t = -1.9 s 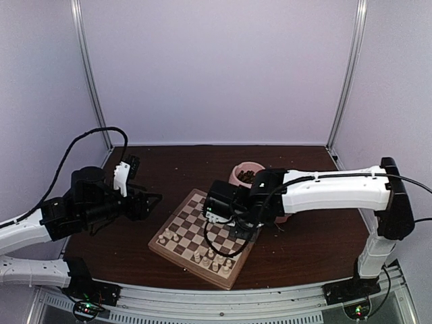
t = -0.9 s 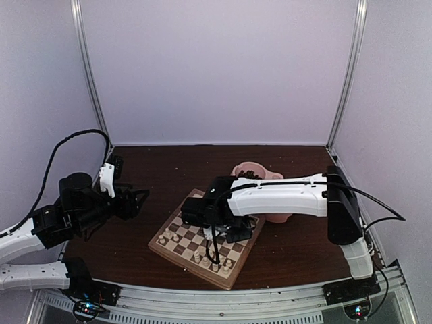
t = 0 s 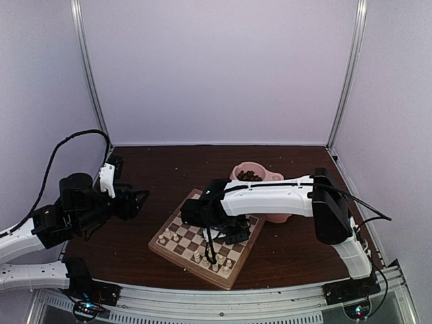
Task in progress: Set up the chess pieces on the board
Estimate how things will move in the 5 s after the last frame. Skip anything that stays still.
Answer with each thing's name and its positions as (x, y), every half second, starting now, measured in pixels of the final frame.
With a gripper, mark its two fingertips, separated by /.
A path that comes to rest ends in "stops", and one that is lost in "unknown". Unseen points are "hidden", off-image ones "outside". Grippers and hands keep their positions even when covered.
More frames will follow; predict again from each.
robot's left gripper: (132, 186)/(148, 192) (133, 186)/(149, 192) (138, 191)/(155, 198) (141, 193)/(158, 201) (139, 190)/(156, 199) (141, 190)/(157, 199) stops
robot's right gripper: (246, 232)/(244, 224) (240, 228)/(239, 214) (243, 214)/(250, 205) (241, 217)/(247, 212) (238, 215)/(244, 211) (235, 223)/(240, 218) (238, 227)/(243, 222) (240, 228)/(246, 222) (240, 229)/(244, 225) (240, 230)/(244, 226) (240, 229)/(241, 227)

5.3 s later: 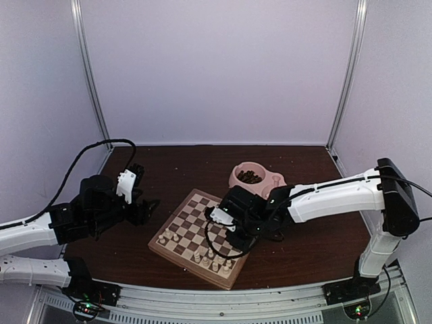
robot's right gripper: (230, 238)/(231, 236) (220, 237)/(221, 235) (207, 228)/(208, 226) (200, 240)/(201, 238) (198, 244)/(199, 242) (198, 246)/(199, 243) (198, 248)/(199, 245) (200, 248)/(202, 245) (202, 251)/(204, 244) (200, 244)/(203, 235) (218, 220)/(225, 208)

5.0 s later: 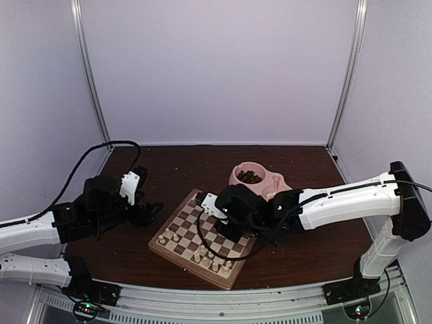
white chess piece: (272, 198) (272, 198) (272, 198) hidden hidden hidden (254, 178) (254, 178) (255, 178) (259, 181) (265, 184)
pink double bowl: (263, 192) (263, 192) (263, 192) (263, 192) (263, 192) (263, 192) (263, 192) (263, 192) (263, 192) (268, 195) (275, 199)
robot's left gripper: (145, 194)/(162, 205) (145, 194)/(167, 207) (142, 196)/(165, 201) (146, 194)/(170, 203) stops
robot's right gripper: (217, 221)/(224, 210) (251, 193)/(263, 184) (274, 185)/(285, 182) (268, 195)/(280, 192) (268, 198)/(283, 195) (270, 198)/(279, 197) (272, 191)/(280, 190) (272, 188)/(281, 187) (273, 198)/(283, 196) (290, 210)/(302, 209) (296, 195)/(308, 193)

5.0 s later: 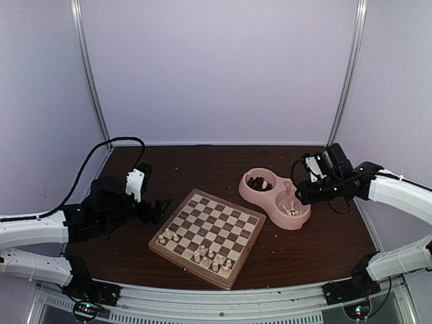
white chess piece: (265, 184) (265, 184) (265, 184) (265, 184) (265, 184) (265, 185) (264, 181) (255, 186) (235, 221) (233, 226) (232, 226)
robot's left gripper: (148, 188)/(171, 201) (141, 193)/(165, 204) (143, 195)/(167, 207) (143, 194)/(167, 206) (143, 194)/(167, 206) (143, 194)/(167, 206) (145, 195)/(169, 208) (149, 198)/(171, 212) (150, 197)/(173, 211) (152, 198)/(174, 212) (154, 199)/(175, 212)
robot's right gripper: (296, 195)/(308, 193) (270, 167)/(280, 165) (261, 168)/(270, 166) (261, 180)/(269, 180) (261, 181)/(270, 182) (263, 184)/(268, 185) (261, 172)/(266, 173) (251, 180)/(255, 179) (233, 218)/(237, 216) (231, 228)/(240, 223) (238, 207)/(249, 198)

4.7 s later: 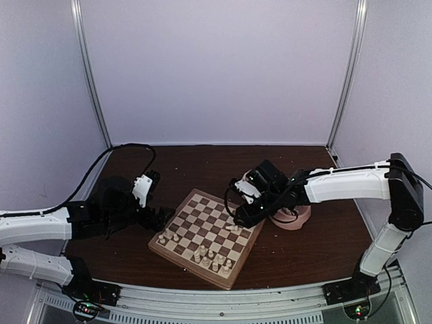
white chess piece: (232, 228) (232, 223) (233, 218) (232, 219) (232, 219) hidden hidden (232, 219) stops
robot's left gripper: (153, 197)/(175, 211) (153, 198)/(175, 209) (163, 195)/(185, 202) (155, 192)/(177, 201) (157, 198)/(179, 208) (159, 197)/(181, 207) (159, 196)/(181, 206) (161, 197)/(182, 207) (166, 198)/(187, 209) (168, 198)/(187, 209) (170, 199)/(189, 210)
robot's right gripper: (234, 222)/(244, 216) (244, 203)/(266, 186) (244, 183)/(268, 169) (230, 212)/(246, 198) (230, 219)/(241, 205) (230, 219)/(239, 208) (231, 222)/(237, 215) (233, 223)/(237, 217) (232, 223)/(237, 218) (233, 226)/(237, 221) (234, 225)/(236, 222)

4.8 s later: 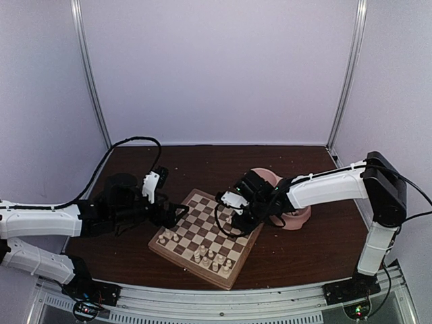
white chess piece: (232, 219) (227, 219) (222, 221) (217, 226) (217, 226) (217, 226) (218, 225) stops
robot's left gripper: (169, 198)/(188, 209) (181, 204)/(196, 215) (194, 206)/(204, 216) (203, 215)/(211, 222) (210, 218)/(215, 222) (214, 219)/(218, 223) (215, 222)/(218, 224) stops
robot's right gripper: (233, 225)/(236, 222) (232, 222)/(234, 219) (224, 225)/(225, 222) (219, 232)/(220, 229) (218, 232)/(219, 228) (219, 231)/(220, 227) stops

